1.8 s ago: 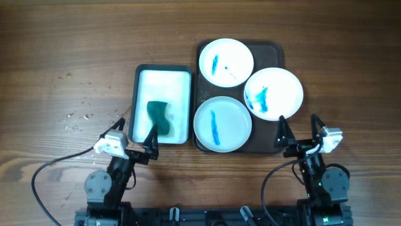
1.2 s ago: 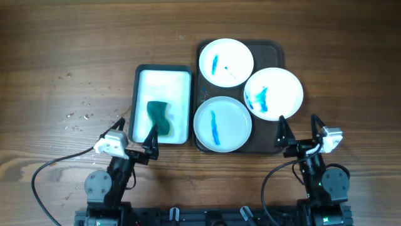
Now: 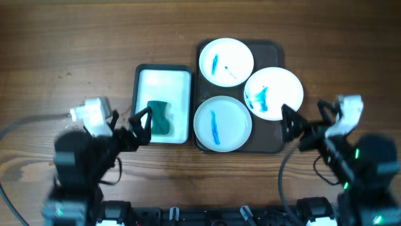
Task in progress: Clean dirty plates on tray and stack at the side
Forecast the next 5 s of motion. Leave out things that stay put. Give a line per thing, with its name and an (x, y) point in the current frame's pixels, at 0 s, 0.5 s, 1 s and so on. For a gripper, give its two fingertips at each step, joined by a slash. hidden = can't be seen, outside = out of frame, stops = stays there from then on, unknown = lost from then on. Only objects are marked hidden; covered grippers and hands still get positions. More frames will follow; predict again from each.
green and yellow sponge: (159, 117) (159, 117) (159, 122) (158, 122) (157, 124) (158, 127) (161, 114) (189, 114) (221, 125) stops
robot's left gripper: (119, 113)/(149, 110) (138, 119)/(157, 111) (161, 132)/(161, 132) (147, 106)/(164, 102) (145, 114)/(163, 110) (152, 118)/(156, 117) (152, 96)/(153, 96) (186, 93)/(186, 93) (225, 117)/(225, 117) (209, 111)/(209, 111) (234, 127)/(234, 127)
robot's right gripper: (282, 106)/(317, 101) (261, 102)/(283, 101) (260, 108)/(279, 108) (260, 107)/(279, 108) (260, 110)/(279, 111) (256, 129)/(272, 131) (251, 135)/(261, 135) (254, 127)/(255, 127) stops

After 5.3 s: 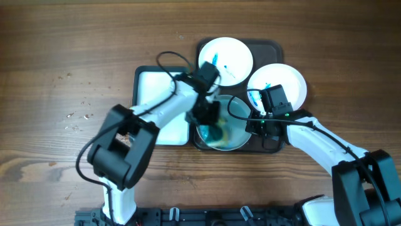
green and yellow sponge: (216, 132) (217, 122) (234, 127) (211, 117) (237, 116) (224, 118) (202, 114) (152, 121) stops
light blue plate: (225, 122) (227, 117) (226, 117) (225, 116) (228, 114) (225, 116) (222, 118) (223, 123) (203, 97) (175, 86) (170, 83)
robot's left gripper: (212, 124)/(213, 124) (215, 112)/(215, 112) (236, 119)/(236, 119) (206, 109)/(206, 109) (240, 106)/(240, 106) (226, 110)/(226, 110) (202, 101)/(202, 101) (147, 109)/(149, 109) (117, 97)/(145, 84) (94, 103)/(122, 85) (96, 103)/(123, 85)
robot's right gripper: (252, 126)/(252, 126) (253, 124)/(253, 124) (253, 124)/(253, 124) (251, 124)/(252, 124) (252, 124)/(252, 124) (250, 124)/(250, 124) (250, 125)/(250, 125) (250, 129)/(250, 129) (233, 89)/(234, 89) (196, 78)/(197, 78) (185, 80)/(185, 80)

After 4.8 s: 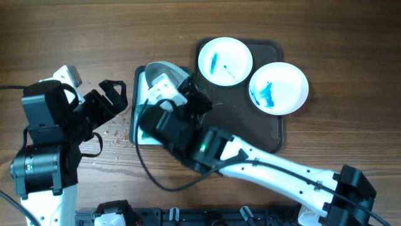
light blue plate: (169, 82) (170, 83) (171, 83) (169, 75) (174, 82) (289, 61) (312, 69) (313, 85) (313, 100) stops
white plate: (279, 89) (279, 89) (279, 89) (279, 89) (279, 89) (279, 89) (277, 89) (275, 89) (273, 89) (261, 101) (249, 112)
robot's right gripper: (188, 79)/(189, 79) (184, 78)/(184, 77) (184, 77)/(184, 77) (184, 71)/(185, 71) (192, 79)/(192, 79) (312, 60)/(312, 60) (374, 121)/(374, 121) (326, 111)/(335, 117) (297, 86)/(312, 92) (297, 99)/(297, 99) (276, 115)/(276, 115)

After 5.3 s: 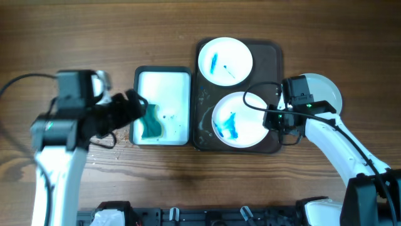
green and yellow sponge: (149, 121) (150, 121) (151, 120) (152, 120) (152, 119) (153, 118) (153, 117) (214, 116) (227, 121) (231, 124) (232, 128)
white plate: (241, 119) (241, 119) (241, 119) (241, 119) (241, 119) (242, 119) (242, 119) (237, 118) (236, 118) (233, 118) (232, 120)
robot's left gripper: (120, 118)/(146, 104) (148, 134)/(157, 130) (152, 123)/(155, 121) (141, 125)/(156, 120) (142, 120)/(158, 115) (148, 114)/(149, 114) (149, 103)/(150, 103) (216, 98)/(216, 98) (229, 104)/(229, 104) (234, 103)/(234, 103) (248, 126)/(248, 126)
robot's right gripper: (266, 121)/(271, 123) (267, 119)/(277, 121) (268, 119)/(278, 120) (268, 121)/(279, 122) (268, 121)/(279, 123) (272, 121)/(280, 122) (265, 120)/(274, 121) (262, 121)/(262, 121) (262, 122)/(262, 122) (260, 123)/(260, 123) (259, 124)/(259, 124)

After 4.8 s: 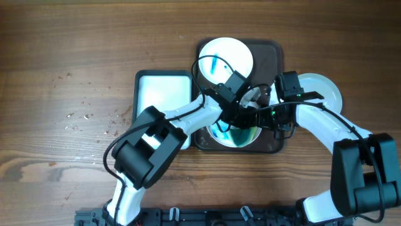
green and yellow sponge: (243, 132) (214, 122) (221, 128) (219, 124) (220, 121) (226, 125) (230, 129) (214, 107) (246, 124) (214, 120) (154, 109)
robot's left gripper: (256, 124)/(256, 124) (220, 112)/(220, 112) (232, 119)/(232, 119) (231, 117)/(233, 118) (214, 111)/(227, 116) (223, 122)/(223, 122) (226, 132)/(226, 132) (211, 109)/(211, 109) (246, 129)/(246, 129) (209, 123)/(209, 123) (152, 111)/(152, 111)

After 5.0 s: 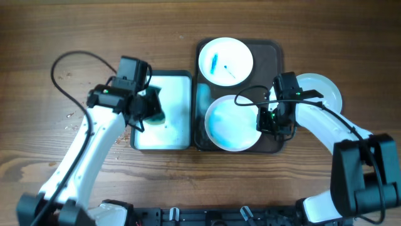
green and yellow sponge: (154, 109) (150, 131) (149, 131) (148, 131) (148, 131) (148, 131) (148, 131) (151, 134) (159, 139) (196, 132) (226, 128)
white plate: (234, 123) (215, 104) (171, 90) (172, 84) (172, 80) (180, 82) (187, 86) (196, 99) (211, 106) (224, 113) (234, 119)
robot's left gripper: (152, 111)/(152, 111) (142, 118)/(168, 109) (117, 122)/(149, 109) (94, 127)/(123, 106) (94, 127)/(123, 106) (106, 121)/(133, 100) (114, 121)/(137, 105) (140, 133)/(153, 127) (153, 136)/(153, 135) (184, 111)/(184, 111) (227, 122)/(227, 122)
robot's right gripper: (261, 130)/(261, 130) (245, 100)/(245, 100) (201, 83)/(202, 83) (195, 82)/(195, 82) (189, 79)/(190, 78) (190, 78)/(190, 78) (219, 86)/(220, 86) (222, 95)/(222, 95) (251, 99)/(251, 99) (259, 122)/(259, 122) (260, 127)/(261, 127)

